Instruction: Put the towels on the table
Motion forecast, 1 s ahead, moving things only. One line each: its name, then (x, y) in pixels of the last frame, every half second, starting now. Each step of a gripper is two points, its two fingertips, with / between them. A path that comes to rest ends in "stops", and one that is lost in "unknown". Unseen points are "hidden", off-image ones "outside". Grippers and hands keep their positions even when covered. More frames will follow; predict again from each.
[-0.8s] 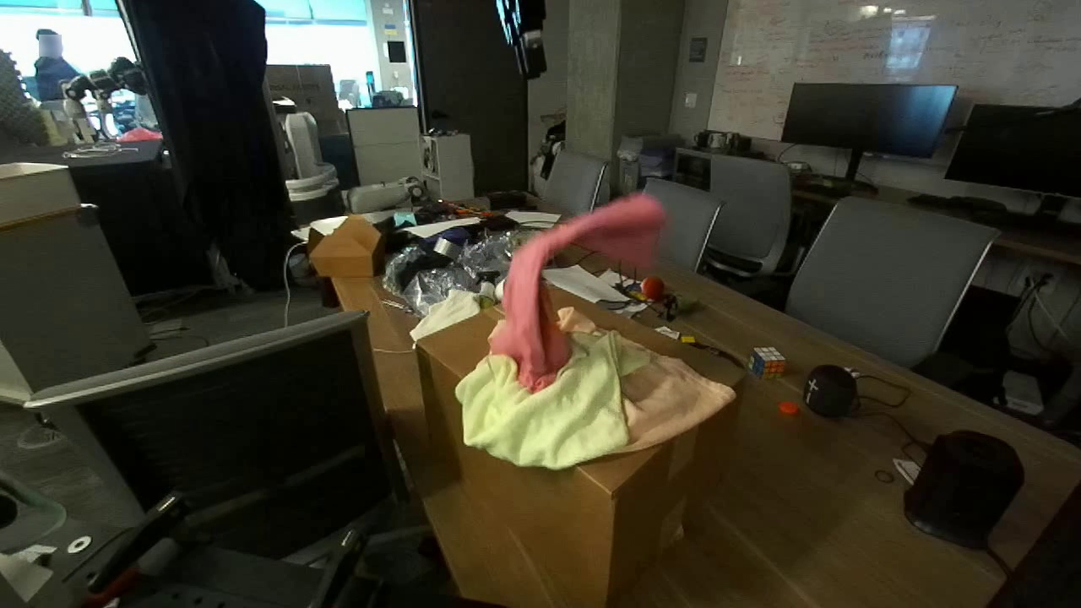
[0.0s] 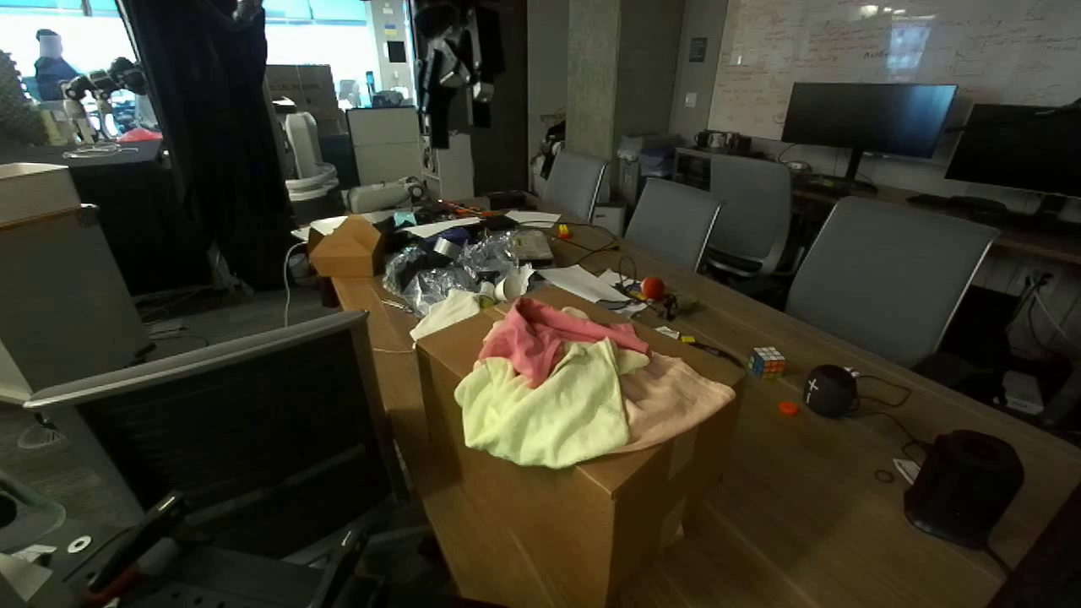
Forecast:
gripper: (479, 130)/(441, 150) (391, 156)/(334, 181) (378, 177)/(319, 195)

